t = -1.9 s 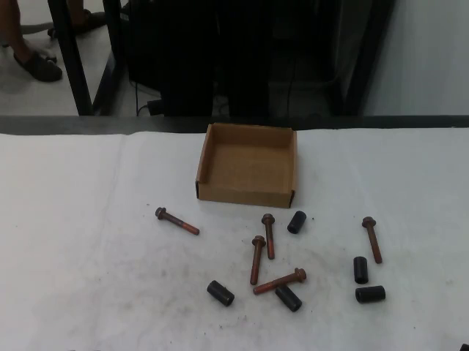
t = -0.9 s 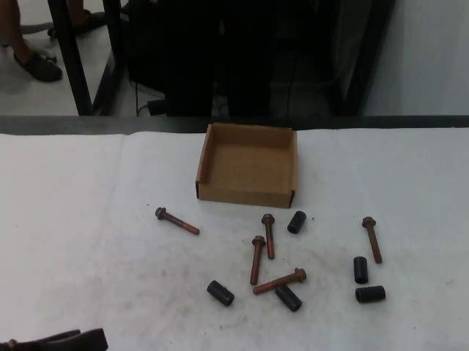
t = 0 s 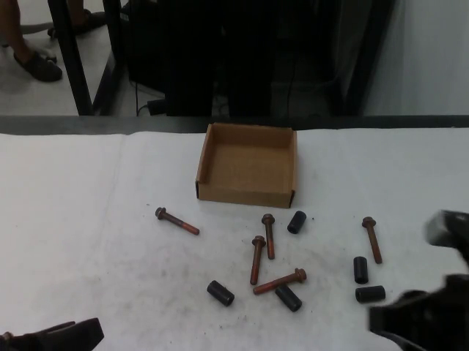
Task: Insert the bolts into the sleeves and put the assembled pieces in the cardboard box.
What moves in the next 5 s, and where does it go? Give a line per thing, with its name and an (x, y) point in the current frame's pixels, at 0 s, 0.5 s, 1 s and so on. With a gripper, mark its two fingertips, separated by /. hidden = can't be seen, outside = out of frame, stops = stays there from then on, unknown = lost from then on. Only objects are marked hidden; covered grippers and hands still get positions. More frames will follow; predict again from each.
black sleeve: (370, 294) hidden (370, 294) (370, 294) (370, 294) (370, 294) (370, 294) (369, 269) (390, 234) (409, 249) (408, 259)
robot's left gripper: (70, 335)/(94, 333) (71, 306)/(93, 305) (71, 305)/(93, 303) (71, 305)/(92, 303) (70, 305)/(92, 302) (70, 305)/(92, 302) (71, 305)/(92, 303) (69, 294)/(92, 294) (65, 229)/(90, 225) (166, 225)/(192, 215) (188, 216)/(207, 198)
robot's right gripper: (373, 327)/(400, 329) (340, 308)/(364, 324) (384, 286)/(405, 307) (375, 297)/(394, 319) (366, 294)/(384, 315) (360, 293)/(376, 315) (359, 295)/(373, 317) (358, 285)/(371, 299) (385, 235)/(400, 247) (405, 263)/(419, 274) (402, 273)/(416, 283)

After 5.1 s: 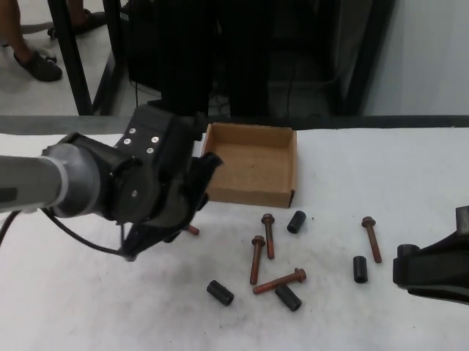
black sleeve: (407, 260) (407, 260) (405, 258) (402, 247) (399, 235) (371, 226) (342, 216) (314, 206) (217, 167) (214, 158) (215, 140)
rusty bolt: (177, 221) (177, 221) (177, 221) (178, 220) (179, 219) (184, 179) (190, 139) (196, 99) (211, 85) (213, 82) (222, 82)
robot's left gripper: (182, 221)/(199, 203) (152, 211)/(167, 191) (161, 225)/(175, 205) (168, 224)/(180, 207) (174, 221)/(179, 214) (177, 222)/(181, 216) (173, 140)/(179, 136) (193, 87)/(200, 86) (210, 71)/(216, 70) (212, 68)/(217, 66) (226, 70)/(232, 68)
robot's right gripper: (402, 274)/(416, 283) (401, 276)/(414, 285) (400, 275)/(414, 284) (400, 274)/(413, 284) (392, 248)/(404, 259) (392, 241)/(403, 251) (388, 247)/(400, 250) (308, 223)/(319, 222) (210, 182)/(222, 181) (210, 171)/(223, 170) (210, 155)/(223, 155)

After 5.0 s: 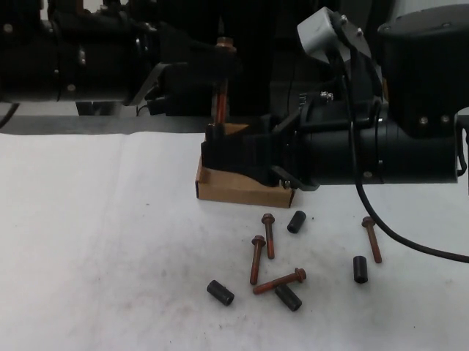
black sleeve: (215, 140) (216, 137) (216, 135) (216, 133) (216, 132) (218, 129) (220, 124) (223, 122) (228, 125) (229, 125) (231, 129)
rusty bolt: (222, 82) (219, 80) (216, 79) (215, 77) (215, 76) (217, 85) (220, 99) (223, 109) (228, 112) (229, 120) (228, 141)
robot's left gripper: (226, 70)/(232, 68) (215, 64)/(221, 62) (213, 61)/(219, 59) (213, 63)/(219, 61) (213, 64)/(219, 61) (214, 74)/(220, 71) (214, 75)/(220, 72) (222, 97)/(228, 96) (233, 98)/(251, 94) (230, 101)/(251, 100) (223, 94)/(244, 101)
robot's right gripper: (210, 155)/(223, 155) (208, 155)/(222, 155) (212, 160)/(226, 160) (210, 146)/(224, 146) (212, 145)/(226, 145) (212, 142)/(226, 142) (217, 139)/(231, 139) (219, 137)/(232, 138) (218, 142)/(231, 142) (219, 135)/(232, 135) (221, 139)/(234, 139)

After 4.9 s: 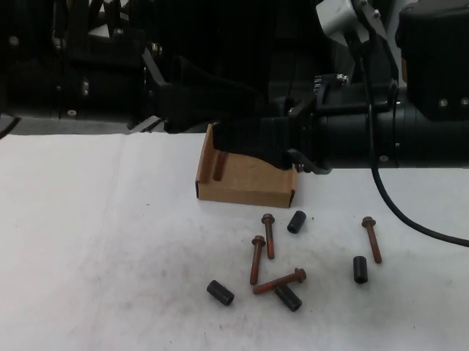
black sleeve: (228, 128) (243, 133) (257, 139) (253, 149) (246, 158) (240, 163) (245, 164) stops
rusty bolt: (225, 140) (240, 144) (256, 148) (253, 157) (246, 164) (241, 167) stops
robot's left gripper: (226, 95)/(247, 103) (216, 62)/(235, 65) (79, 39)/(98, 30) (26, 42)/(46, 31) (26, 44)/(46, 33) (26, 44)/(46, 33) (44, 48)/(63, 39) (99, 116)/(126, 111) (98, 116)/(125, 111) (98, 115)/(125, 111) (101, 79)/(128, 77)
robot's right gripper: (221, 138)/(234, 138) (233, 168)/(247, 166) (252, 148)/(265, 149) (236, 142)/(247, 144) (243, 153)/(263, 156) (255, 147)/(277, 146) (298, 151)/(324, 145) (422, 224)/(453, 216) (388, 249)/(416, 243) (359, 214)/(383, 212) (369, 227)/(393, 225)

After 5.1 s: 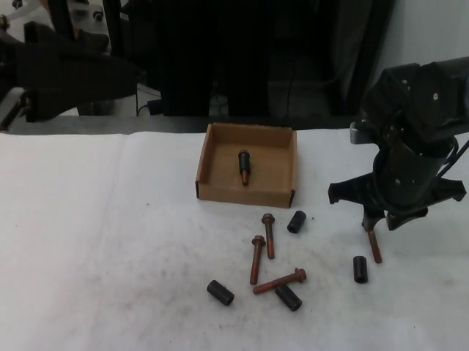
robot's left gripper: (101, 79)/(128, 77) (101, 79)/(128, 76) (101, 79)/(128, 76) (95, 77)/(124, 75) (95, 77)/(124, 74) (100, 132)/(136, 122) (182, 230)/(213, 209) (216, 296)/(236, 268) (218, 305)/(237, 278) (219, 298)/(235, 272) (218, 307)/(234, 281)
robot's right gripper: (368, 233)/(392, 232) (360, 232)/(383, 231) (361, 238)/(384, 238) (366, 246)/(381, 245) (365, 243)/(373, 242) (419, 204)/(429, 203) outside outside outside outside outside

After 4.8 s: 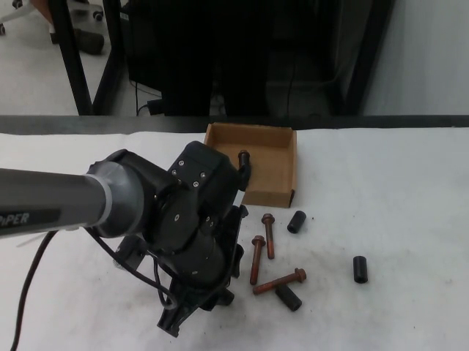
rusty bolt: hidden hidden hidden hidden hidden hidden hidden hidden (383, 139) (319, 129) (232, 107)
black sleeve: (221, 292) (221, 292) (221, 292) (226, 297) (228, 298) hidden hidden hidden (208, 229) (198, 220) (187, 205)
robot's left gripper: (219, 300)/(235, 274) (212, 304)/(228, 278) (211, 309)/(227, 283) (234, 309)/(249, 283) (232, 311)/(244, 284) (228, 310)/(237, 285) (221, 308)/(230, 294) (205, 268)/(222, 270) (202, 252)/(218, 260) (170, 200)/(182, 209) (182, 217)/(192, 226)
robot's right gripper: outside outside outside outside outside outside outside outside (436, 142)/(444, 143) (256, 108)/(264, 111) (227, 97)/(234, 101)

